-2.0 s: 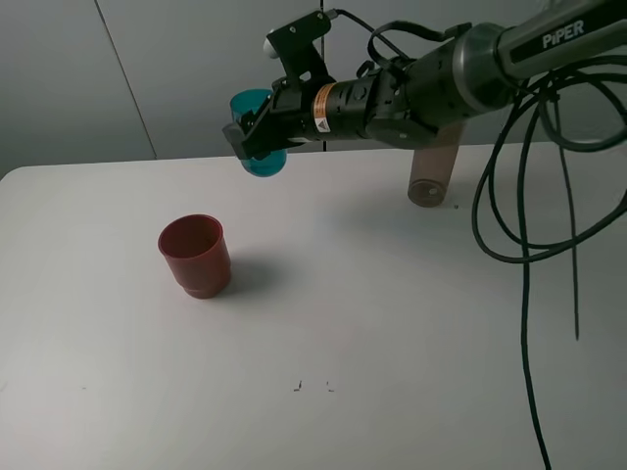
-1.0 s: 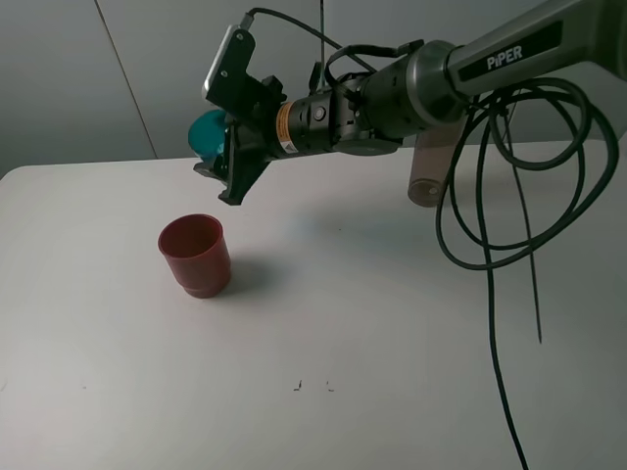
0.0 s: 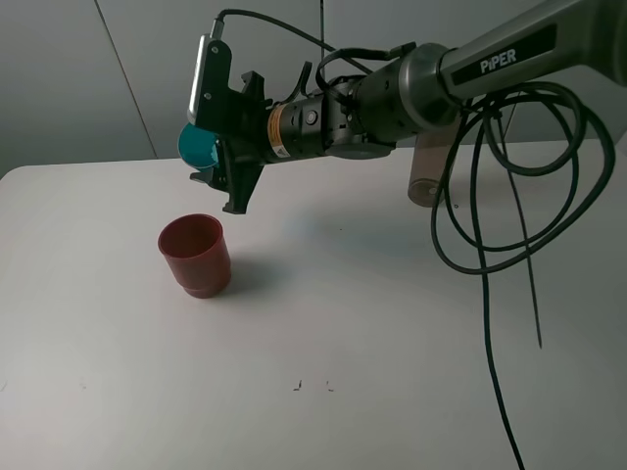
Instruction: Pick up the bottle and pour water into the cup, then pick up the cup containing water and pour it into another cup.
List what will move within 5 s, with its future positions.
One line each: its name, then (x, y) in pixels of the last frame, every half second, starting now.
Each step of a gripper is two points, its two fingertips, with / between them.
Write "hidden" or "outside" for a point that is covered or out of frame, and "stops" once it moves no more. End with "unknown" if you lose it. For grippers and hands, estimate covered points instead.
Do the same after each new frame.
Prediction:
teal translucent cup: (210, 147) (205, 147) (202, 148) (200, 148) (199, 147) (196, 144) (194, 142) (192, 140) (189, 137) (183, 133) (175, 127)
black robot gripper: (191, 176)/(198, 118) (187, 178)/(193, 119) (184, 179)/(190, 119) (184, 179)/(189, 119) (186, 180)/(184, 118) (192, 179)/(178, 117) (195, 177)/(173, 118) (198, 172)/(167, 119) (201, 165)/(161, 121) (200, 156)/(153, 121) (195, 146)/(144, 118)

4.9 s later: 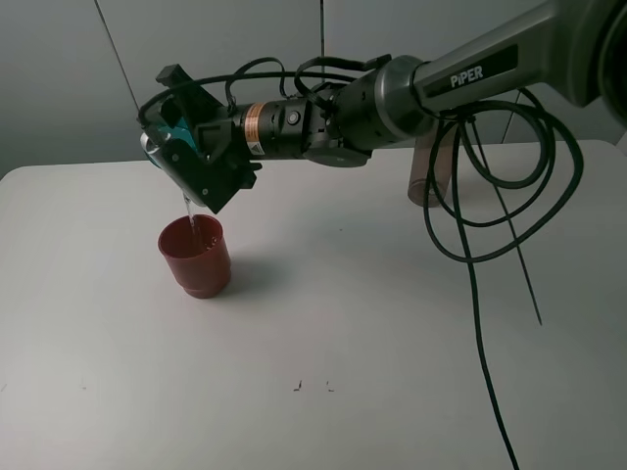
teal translucent cup: (176, 128) (171, 122) (176, 118) (211, 118) (247, 117) (296, 140) (373, 191) (424, 191) (438, 209) (439, 215) (438, 220)
black robot gripper: (196, 148)/(146, 118) (194, 138)/(140, 116) (195, 132)/(144, 112) (206, 130)/(182, 106) (218, 128)/(220, 99) (258, 153)/(274, 122) (342, 208)/(353, 180) (393, 211)/(396, 184) (406, 223)/(412, 199) (407, 228)/(413, 205) (405, 231)/(412, 209)

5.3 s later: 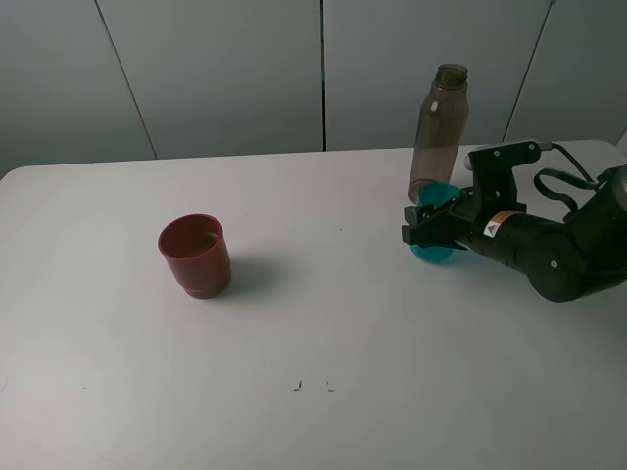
black robot gripper: (405, 233)/(411, 211) (400, 230)/(431, 206) (409, 247)/(450, 222) outside outside outside outside outside outside outside outside

